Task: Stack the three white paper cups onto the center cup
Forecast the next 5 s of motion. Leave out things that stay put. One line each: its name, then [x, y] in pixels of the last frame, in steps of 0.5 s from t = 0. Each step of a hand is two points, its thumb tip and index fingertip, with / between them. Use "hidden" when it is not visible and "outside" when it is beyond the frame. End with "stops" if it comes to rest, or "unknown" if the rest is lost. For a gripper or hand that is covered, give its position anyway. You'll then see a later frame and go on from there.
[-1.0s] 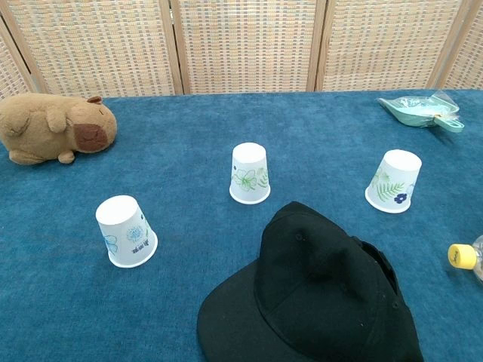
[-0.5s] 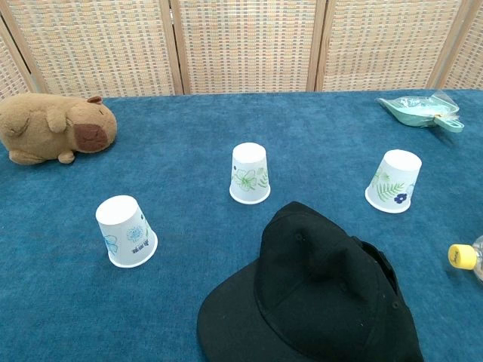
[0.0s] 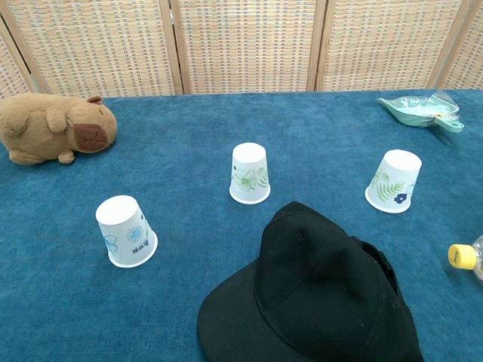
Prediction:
white paper cup with blue flowers: [127, 232] [127, 232] [127, 232] [127, 232] [127, 232] [127, 232] [122, 228] [156, 160] [217, 127] [250, 167] [250, 170]
left robot hand: outside outside [10, 193]/[43, 129] [57, 217]/[110, 159] [96, 240]/[145, 186] [111, 247]/[143, 210] [107, 238]/[133, 207] [143, 168]/[163, 137] [205, 132]/[223, 102] [244, 142]/[273, 100] [208, 130]/[244, 66]

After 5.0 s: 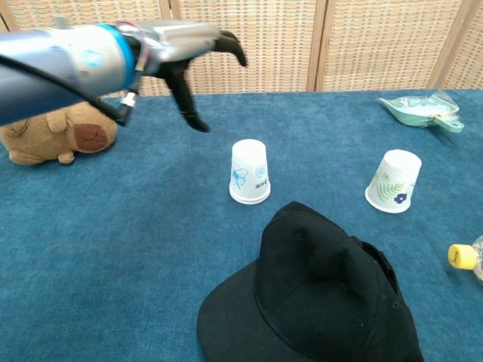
white paper cup with green fern and navy flower: [393, 182] [393, 182] [393, 182] [393, 182] [393, 182] [393, 181] [382, 152] [331, 101] [299, 121] [275, 132] [248, 131]
left robot hand: [208, 130]/[244, 66] [26, 134]/[60, 35] outside outside outside outside outside outside outside outside outside
right robot hand: outside outside [481, 143]/[457, 75] [414, 173]/[377, 119] [408, 178]/[380, 139] [406, 182]/[387, 149] [395, 156]/[379, 124] [348, 107]/[330, 66] [312, 127]/[295, 88] [288, 139]/[272, 100] [259, 137]/[244, 100]

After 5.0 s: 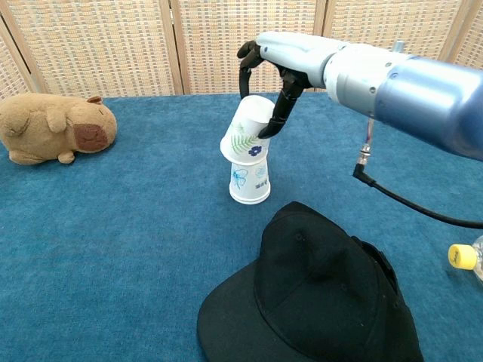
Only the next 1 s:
white paper cup with green fern and navy flower: [248, 131] [249, 166] [249, 166]
right robot hand: [259, 137]/[244, 100] [281, 147]/[252, 84] [386, 155]/[353, 70]

